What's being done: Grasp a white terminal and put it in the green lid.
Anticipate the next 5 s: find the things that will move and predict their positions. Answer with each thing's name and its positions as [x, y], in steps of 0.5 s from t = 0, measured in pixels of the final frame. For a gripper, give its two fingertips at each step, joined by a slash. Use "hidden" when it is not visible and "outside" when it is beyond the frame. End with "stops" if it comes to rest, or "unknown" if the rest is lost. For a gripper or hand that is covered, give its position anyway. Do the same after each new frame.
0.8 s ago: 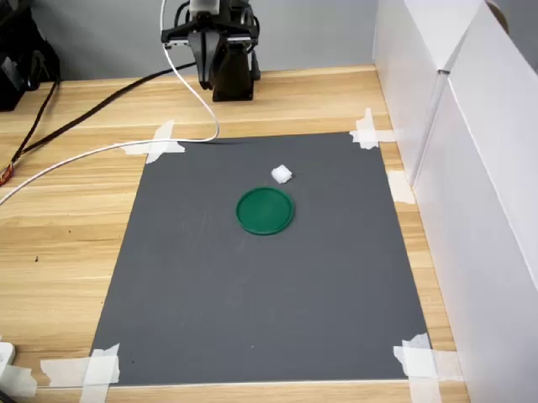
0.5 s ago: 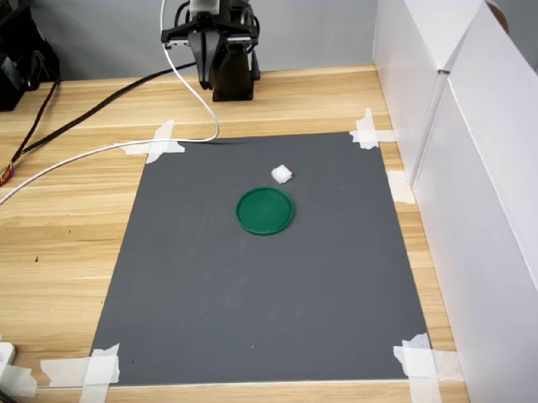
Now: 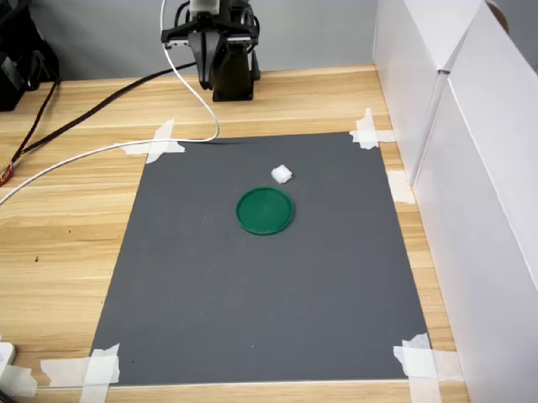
gripper: [210, 91]/[210, 91] [196, 67]/[196, 67] [207, 71]/[207, 71] [270, 92]/[270, 92] [281, 102]/[280, 103] [290, 103]/[274, 126] [283, 101]/[276, 128] [277, 128]/[270, 156] [283, 144]/[276, 174] [286, 152]/[280, 182] [286, 154]/[280, 185]

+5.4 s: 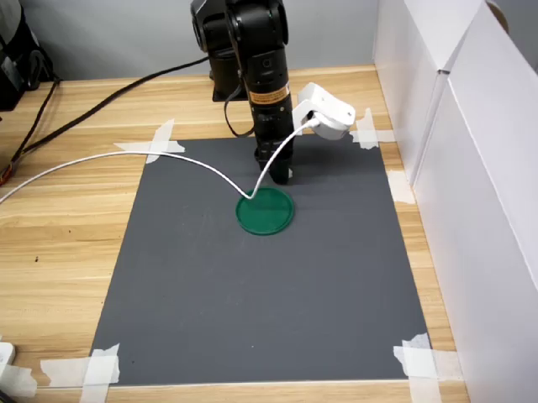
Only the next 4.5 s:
white terminal block: [282, 173] [282, 169] [284, 148] [280, 156] [271, 184] [266, 197] [265, 201] stops
gripper: [286, 159]/[281, 179] [285, 157]/[281, 174] [293, 130]/[286, 146] [285, 146]/[274, 162] [274, 175]/[261, 192] [272, 187]/[260, 204] [273, 190]/[261, 208] [277, 184]/[259, 207] [282, 128]/[267, 136] [241, 9]/[241, 9]

